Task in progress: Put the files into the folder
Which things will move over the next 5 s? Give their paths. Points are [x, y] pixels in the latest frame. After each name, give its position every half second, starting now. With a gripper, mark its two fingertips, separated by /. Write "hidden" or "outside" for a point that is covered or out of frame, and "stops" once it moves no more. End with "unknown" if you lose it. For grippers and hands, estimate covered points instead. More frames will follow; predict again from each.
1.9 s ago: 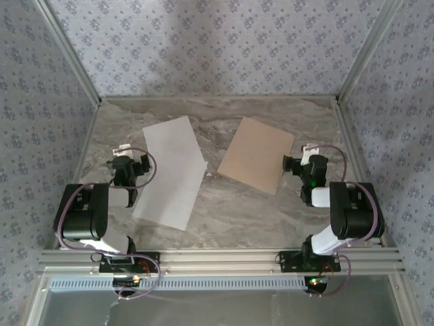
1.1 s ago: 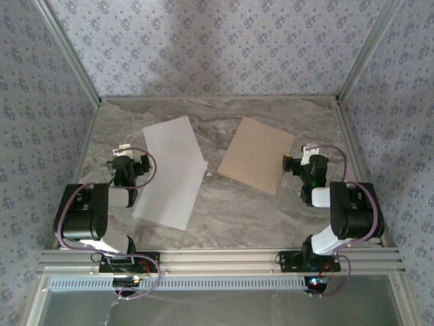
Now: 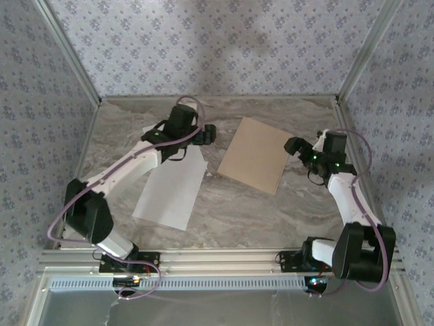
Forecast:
brown cardboard folder: [257, 155] [257, 155] [257, 155] [257, 155] [257, 155] [256, 154] [255, 153] [254, 152] [255, 150] [258, 148] [258, 145]
robot's left gripper: [187, 131]/[210, 131] [208, 154]/[228, 153] [209, 154]/[228, 152] [212, 155]/[231, 153] [216, 157]/[234, 155] [218, 160]/[236, 159] [220, 163]/[238, 161] [220, 164]/[238, 162] [222, 165]/[239, 162] [225, 165]/[244, 161] [216, 158]/[236, 159]
robot's right gripper: [287, 145]/[303, 158] [269, 164]/[282, 177] [267, 162]/[280, 172] [268, 166]/[281, 176] [267, 166]/[280, 176] [266, 165]/[279, 175] [263, 164]/[276, 174] [261, 159]/[271, 171] [260, 151]/[267, 165] [258, 140]/[265, 154] [255, 134]/[263, 150]

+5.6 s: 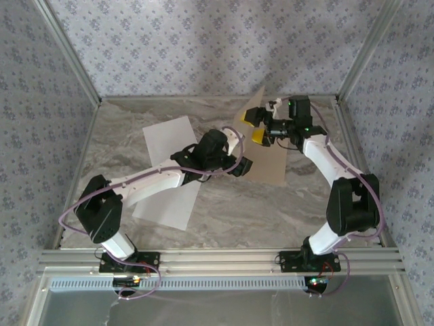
brown cardboard folder: [259, 141] [247, 143] [242, 142] [248, 140] [256, 145] [257, 156] [251, 158] [243, 151] [250, 151] stops
robot's left gripper: [230, 149]/[249, 161] [221, 140]/[234, 146] [226, 137]/[226, 137] [230, 129]/[230, 129] [221, 135]/[221, 135] [208, 150]/[208, 150] [202, 154]/[202, 154] [190, 158]/[191, 157] [199, 165]/[202, 163] [191, 171]/[201, 163] [190, 178]/[203, 170]
robot's right gripper: [240, 120]/[248, 134] [228, 114]/[237, 128] [229, 110]/[238, 125] [246, 107]/[255, 122] [265, 135]/[274, 151] [264, 148]/[274, 163] [265, 156]/[277, 170] [264, 156]/[275, 171] [261, 156]/[272, 171] [252, 159]/[264, 173] [242, 163]/[256, 176]

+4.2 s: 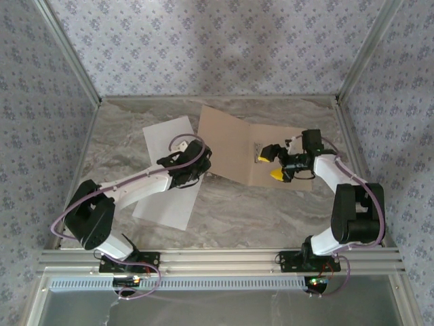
robot's left gripper: [197, 167]/[204, 162] [192, 174]/[202, 166] [180, 175]/[197, 166] [185, 166]/[203, 161] [193, 168]/[209, 165] [159, 174]/[178, 167] [138, 198]/[159, 184] [145, 214]/[165, 200] [149, 219]/[168, 205] [143, 200]/[162, 185] [143, 206]/[161, 192]
robot's right gripper: [258, 158]/[270, 173] [246, 161]/[259, 175] [243, 164]/[257, 177] [257, 172]/[272, 185] [262, 168]/[277, 180] [260, 167]/[276, 179] [225, 175]/[242, 184] [190, 184]/[208, 191] [179, 178]/[196, 185] [174, 182]/[192, 188] [171, 178]/[189, 184]

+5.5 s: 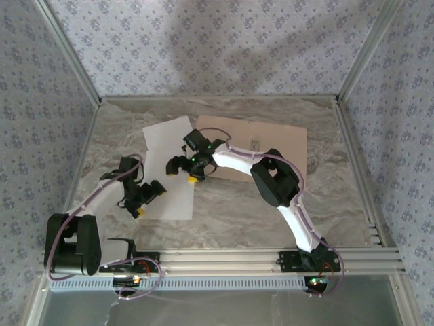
robot's left gripper: [145, 211]/[162, 195] [151, 217]/[169, 204] [140, 196]/[161, 185] [137, 193]/[158, 185] [139, 196]/[159, 188] [134, 196]/[154, 185] [138, 203]/[156, 193] [140, 202]/[159, 190] stops

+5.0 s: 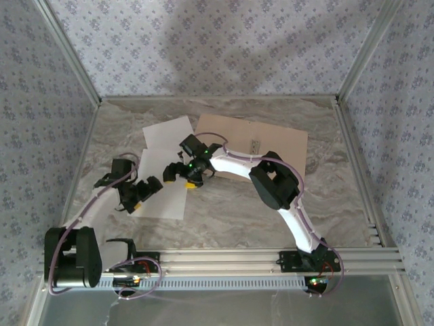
white paper sheet: [161, 183] [164, 181] [165, 180] [166, 178] [167, 177] [169, 177] [171, 178] [172, 178] [172, 178] [169, 181] [170, 183]
robot's left gripper: [141, 204]/[159, 189] [134, 197]/[153, 187] [135, 201]/[157, 190] [142, 200]/[161, 187] [145, 200]/[161, 185] [147, 201]/[163, 186] [149, 202]/[163, 186] [151, 202]/[165, 186] [152, 201]/[166, 185] [153, 200]/[167, 185] [144, 198]/[160, 183]
robot's right gripper: [167, 182]/[186, 186] [173, 179]/[189, 183] [173, 179]/[189, 183] [173, 179]/[189, 183] [172, 179]/[188, 184] [174, 179]/[190, 183] [176, 179]/[192, 184] [178, 181]/[194, 184] stops

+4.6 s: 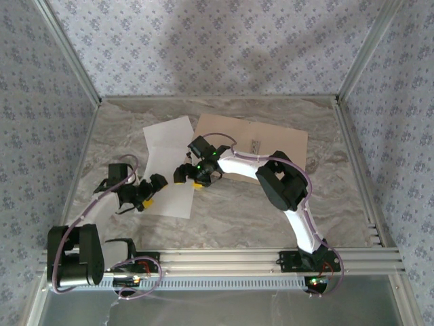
white paper sheet: [168, 182] [170, 183] [169, 182] [168, 181] [167, 179] [167, 179] [165, 179] [164, 178] [162, 178] [163, 174] [162, 156]
robot's left gripper: [153, 200]/[167, 185] [140, 197]/[157, 182] [140, 204]/[157, 190] [145, 204]/[161, 189] [147, 204]/[162, 188] [147, 204]/[162, 189] [148, 204]/[162, 189] [148, 204]/[161, 189] [148, 205]/[161, 190] [146, 198]/[159, 184] [144, 169]/[155, 155]
robot's right gripper: [177, 183]/[193, 186] [178, 184]/[195, 186] [175, 183]/[193, 185] [172, 183]/[191, 185] [169, 181]/[189, 185] [168, 181]/[188, 186] [165, 181]/[185, 186] [163, 182]/[181, 186] [163, 183]/[177, 187] [166, 182]/[173, 185] [167, 160]/[172, 163]

